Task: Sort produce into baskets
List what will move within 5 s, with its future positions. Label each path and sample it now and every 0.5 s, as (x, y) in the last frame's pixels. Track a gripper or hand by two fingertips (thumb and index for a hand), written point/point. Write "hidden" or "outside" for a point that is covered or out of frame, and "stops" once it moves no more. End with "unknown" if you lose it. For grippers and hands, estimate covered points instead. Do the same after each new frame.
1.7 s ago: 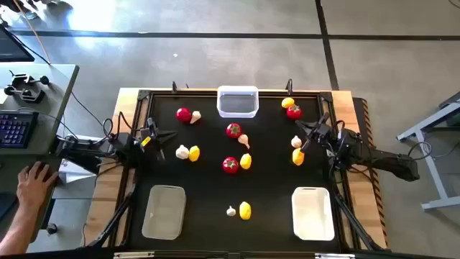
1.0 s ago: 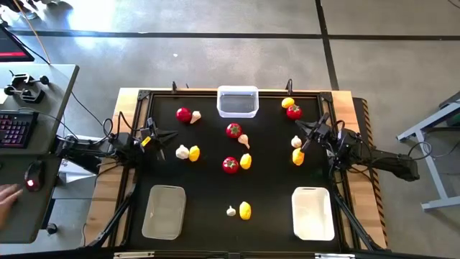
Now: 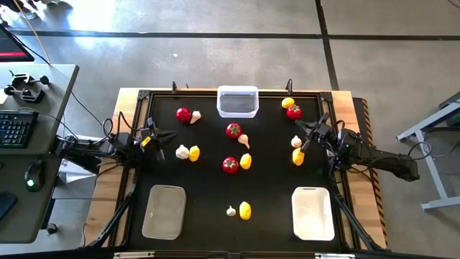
right gripper: (296, 120)/(295, 123) (296, 120)/(295, 123) (296, 120)/(295, 123) (294, 121)/(293, 124) (289, 123)/(287, 127) (276, 126)/(272, 135) (277, 115)/(271, 127) (286, 107)/(278, 120) (296, 107)/(285, 118) (301, 107)/(287, 114) (302, 108)/(289, 115)

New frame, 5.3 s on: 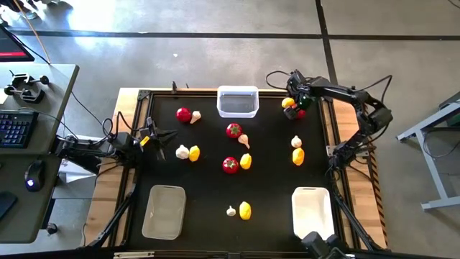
red tomato: (297, 113) (296, 114) (295, 119) (253, 98) (249, 94) stops
right gripper: (303, 108)/(290, 116) (301, 109)/(290, 117) (300, 114)/(289, 122) (257, 94)/(249, 102) (254, 92)/(243, 98) stops
hand on the right: outside outside outside outside (289, 249)/(277, 235) (290, 245)/(277, 230) (289, 242)/(276, 228) (289, 240)/(275, 227) (289, 237)/(275, 224) (289, 236)/(276, 223) (287, 240)/(277, 229)

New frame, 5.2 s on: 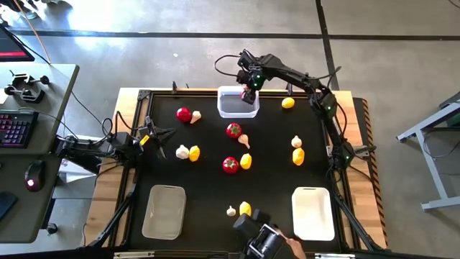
right gripper: (254, 93)/(242, 99) (254, 94)/(242, 101) (254, 95)/(242, 102) (255, 95)/(238, 103) (250, 94)/(233, 104) (249, 98)/(236, 109) (248, 110)/(240, 124) (246, 123)/(241, 138) (246, 129)/(241, 142) (245, 131)/(241, 142) (245, 133)/(241, 142)
hand on the right: (286, 242)/(277, 231) (280, 242)/(274, 228) (274, 243)/(271, 226) (267, 249)/(265, 229) (259, 256)/(256, 248) outside outside outside outside outside outside

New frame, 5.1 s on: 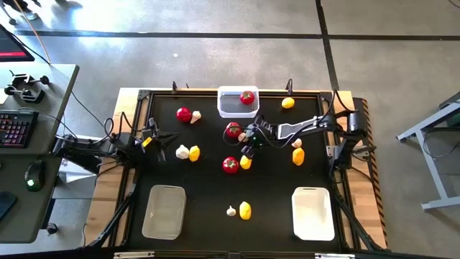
pinkish garlic bulb: (243, 138) (257, 153) (277, 178) (305, 199) (301, 196) (299, 194) (298, 195) (300, 199) stops
right gripper: (245, 133)/(241, 142) (259, 148)/(257, 158) (277, 174)/(279, 183) (303, 196)/(309, 202) (298, 192)/(305, 199) (296, 190)/(303, 197) (294, 190)/(305, 200) (293, 188)/(305, 199) (285, 168)/(295, 181) (288, 153)/(297, 166) (291, 147)/(300, 160)

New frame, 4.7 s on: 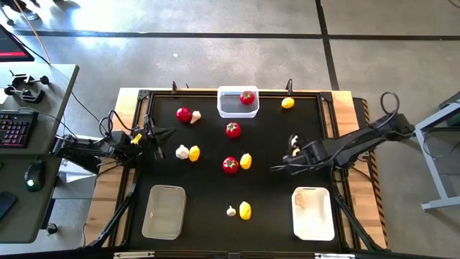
orange-yellow potato: (298, 156) (298, 156) (298, 156) (295, 155) (280, 161) (247, 150) (229, 146) (224, 147) stops
left gripper: (175, 128)/(176, 130) (175, 128)/(176, 130) (175, 128)/(176, 131) (175, 128)/(176, 131) (180, 132)/(180, 135) (183, 141)/(184, 145) (193, 138)/(193, 141) (207, 138)/(207, 144) (219, 137)/(218, 151) (225, 141)/(223, 156) (226, 143)/(224, 156)
right gripper: (290, 147)/(298, 160) (291, 148)/(302, 160) (290, 150)/(304, 159) (290, 151)/(301, 158) (276, 155)/(282, 166) (249, 144)/(249, 155) (232, 140)/(232, 151) (228, 141)/(227, 153) (228, 141)/(227, 153) (228, 143)/(227, 154) (229, 142)/(227, 158)

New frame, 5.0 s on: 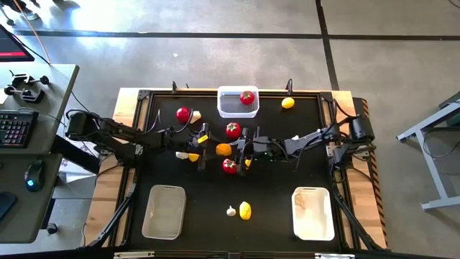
orange-yellow potato: (224, 150) (207, 160) (191, 170) (175, 180) (168, 201) hidden hidden hidden (167, 201) stops
left gripper: (226, 143)/(224, 156) (210, 154)/(207, 166) (195, 164)/(190, 176) (179, 175)/(173, 186) (172, 198)/(163, 203) (172, 199)/(162, 202) (175, 197)/(159, 203) (183, 183)/(167, 193) (192, 166)/(178, 181) (197, 146)/(190, 165) (201, 125)/(203, 149)
right gripper: (229, 142)/(227, 158) (231, 141)/(230, 153) (234, 140)/(232, 149) (236, 139)/(234, 145) (236, 139)/(234, 145) (236, 139)/(234, 145) (236, 139)/(234, 145) (236, 138)/(233, 144) stops

